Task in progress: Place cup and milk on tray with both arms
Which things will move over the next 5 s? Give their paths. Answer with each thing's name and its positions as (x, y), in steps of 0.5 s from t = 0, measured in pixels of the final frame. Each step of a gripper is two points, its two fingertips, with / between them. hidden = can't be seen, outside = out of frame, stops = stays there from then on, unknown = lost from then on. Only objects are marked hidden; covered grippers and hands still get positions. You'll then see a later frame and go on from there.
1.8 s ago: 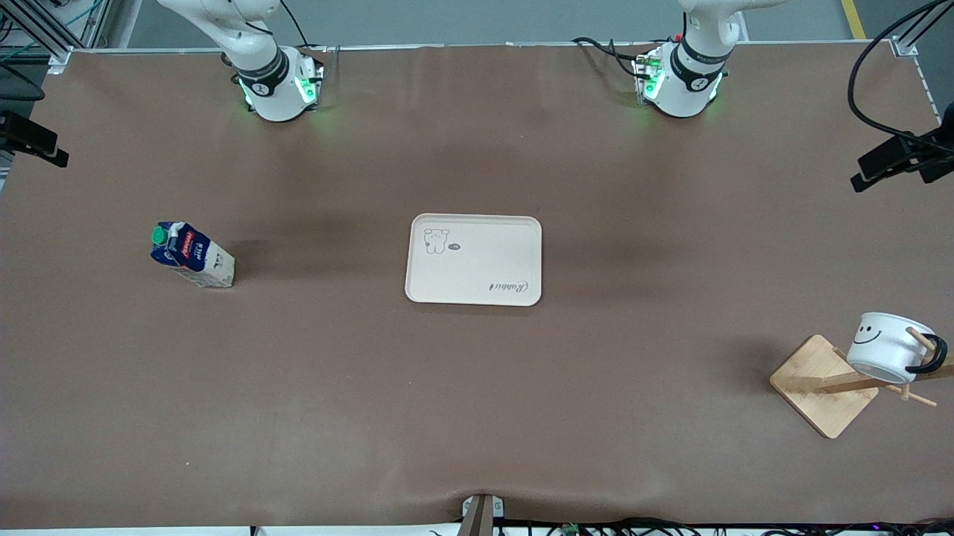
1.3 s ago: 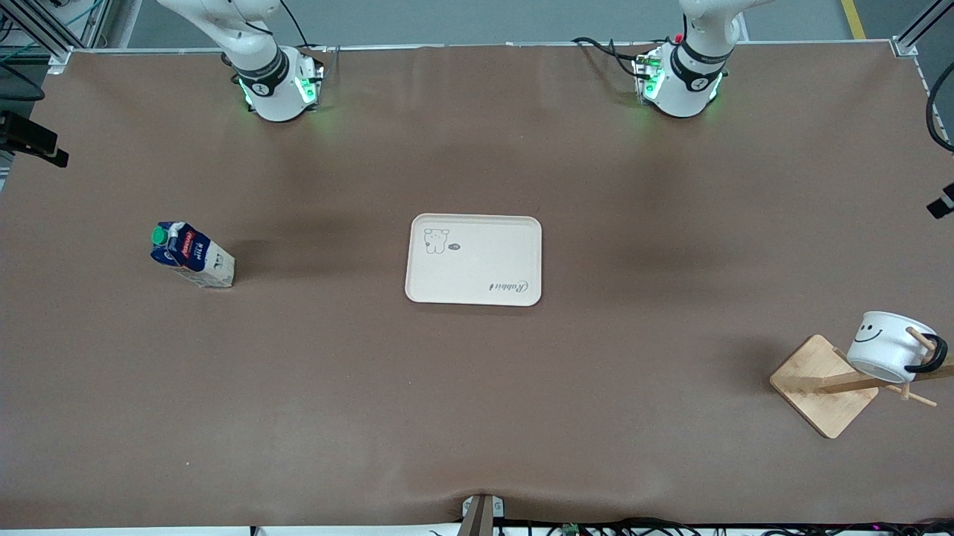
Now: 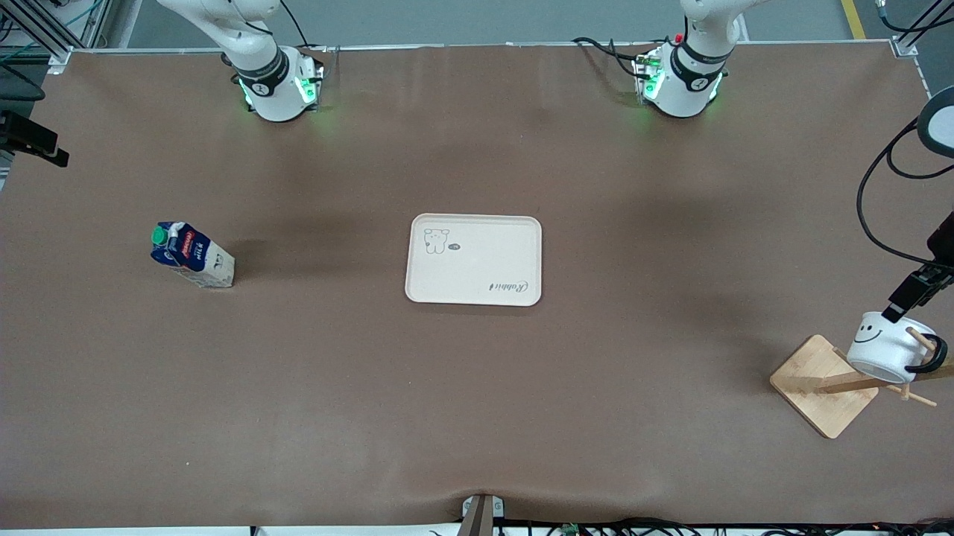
white smiley mug: (893, 347) (893, 349) (892, 352) (892, 354) (888, 348) (873, 319) (817, 298) (733, 285) (656, 266) (581, 245) (527, 232)
robot's left gripper: (891, 318)/(916, 302) (887, 338)/(910, 324) (878, 343)/(894, 333) (863, 338)/(868, 335) (862, 338)/(865, 336) (845, 307)/(847, 305) (794, 282)/(797, 281) (709, 272)/(712, 271) (619, 254)/(621, 253) (553, 242)/(555, 240) (508, 239)/(509, 236)
robot's right gripper: (2, 160)/(66, 161) (1, 160)/(65, 161) (5, 159)/(68, 160) (10, 157)/(72, 158) (14, 158)/(76, 158) (13, 158)/(75, 157) (26, 160)/(89, 157) (27, 160)/(90, 156) (42, 178)/(102, 174) (60, 195)/(116, 190) (85, 218)/(134, 215)

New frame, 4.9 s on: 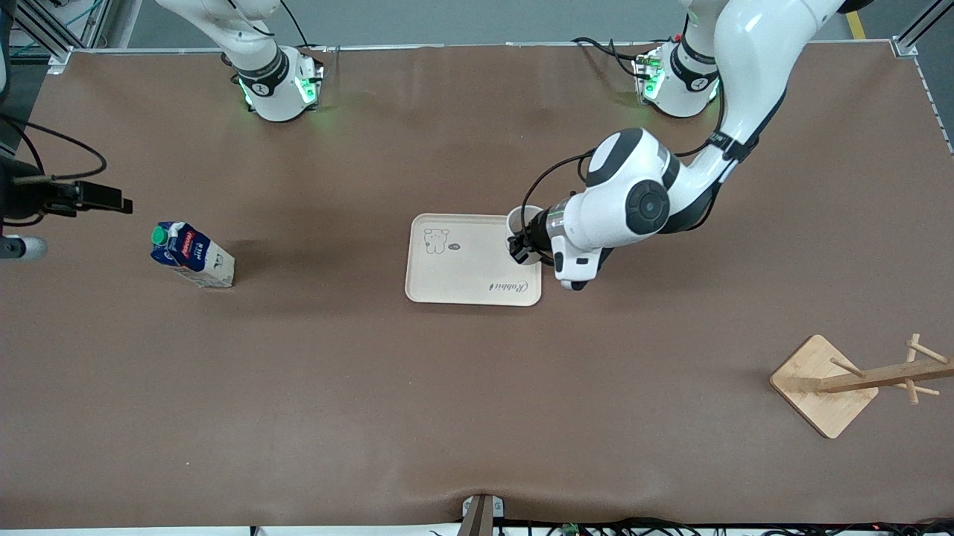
blue and white milk carton: (192, 256) (192, 256) (192, 256) (192, 256) (192, 256) (192, 256) (192, 256) (200, 248) (256, 238) (336, 235) (419, 234)
robot's left gripper: (512, 240)/(514, 238) (503, 237)/(505, 234) (506, 250)/(508, 247) (500, 276)/(515, 252) (555, 306)/(579, 270) (655, 303)/(689, 267) (751, 292)/(795, 259) (814, 255)/(868, 227) (844, 207)/(904, 189) (839, 173)/(900, 161) (836, 175)/(897, 164)
robot's right gripper: (78, 210)/(130, 207) (97, 227)/(144, 225) (103, 225)/(148, 227) (125, 224)/(167, 227) (136, 243)/(177, 247) (131, 237)/(171, 242) (149, 240)/(186, 245) (166, 234)/(187, 237) (216, 223)/(240, 222) (349, 182)/(374, 181) (396, 214)/(419, 213)

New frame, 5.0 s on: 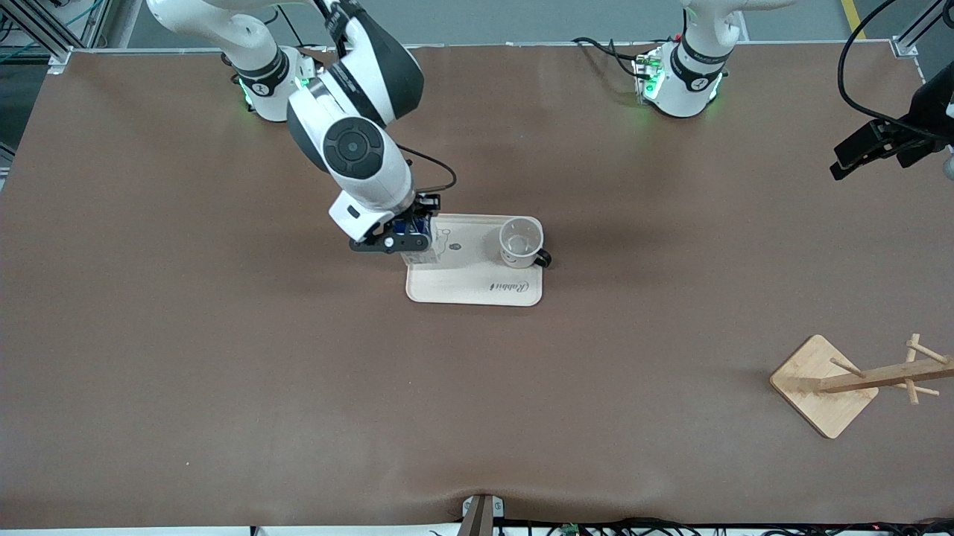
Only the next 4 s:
blue and white milk carton: (419, 234) (444, 231) stops
robot's right gripper: (396, 214)/(419, 213) (427, 212)/(449, 212) (423, 218)/(460, 217) (389, 186)/(438, 187) (310, 206)/(365, 202) (138, 218)/(196, 209) (73, 209)/(127, 206) (44, 205)/(103, 201) (33, 192)/(96, 186)

